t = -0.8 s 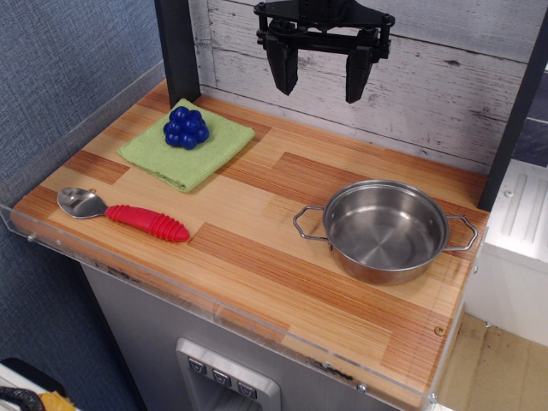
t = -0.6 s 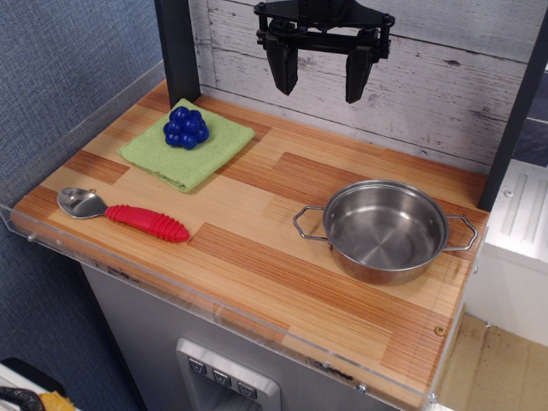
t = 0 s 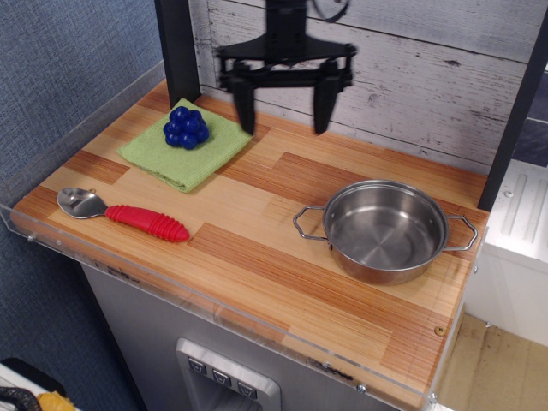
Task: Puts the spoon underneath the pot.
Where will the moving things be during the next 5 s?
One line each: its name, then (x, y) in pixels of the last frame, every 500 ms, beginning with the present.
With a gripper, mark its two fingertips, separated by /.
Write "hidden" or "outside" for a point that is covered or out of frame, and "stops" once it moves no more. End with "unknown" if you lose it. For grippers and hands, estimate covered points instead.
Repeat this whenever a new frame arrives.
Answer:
red-handled spoon: (125, 216) (125, 216) (125, 216) (125, 216) (125, 216) (121, 219) (115, 225) (117, 202) (136, 192) (183, 205) (249, 234)
black robot gripper: (249, 134)/(319, 134) (166, 174)/(232, 160) (113, 210)/(171, 183) (94, 228)/(142, 192) (104, 247)/(144, 205) (114, 248)/(139, 214) (113, 242)/(129, 219) (113, 221)/(133, 200) (132, 213)/(153, 191) (178, 226)/(201, 204) (241, 254)/(265, 231)

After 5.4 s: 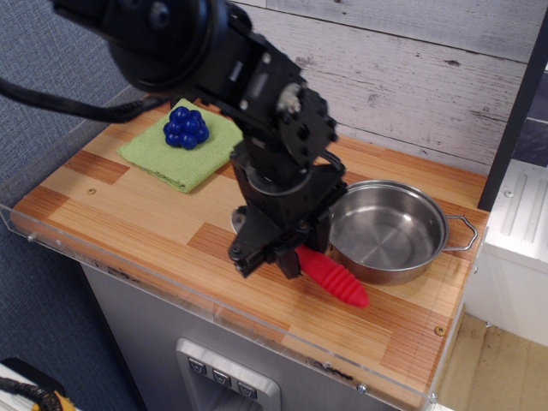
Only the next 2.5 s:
red-handled spoon: (301, 257) (308, 282) (305, 291) stops
black robot gripper: (292, 277)/(317, 253) (300, 301)/(325, 278) (297, 313)/(324, 285) (282, 310)/(324, 272) (268, 278)/(325, 246) (259, 213)/(327, 209)

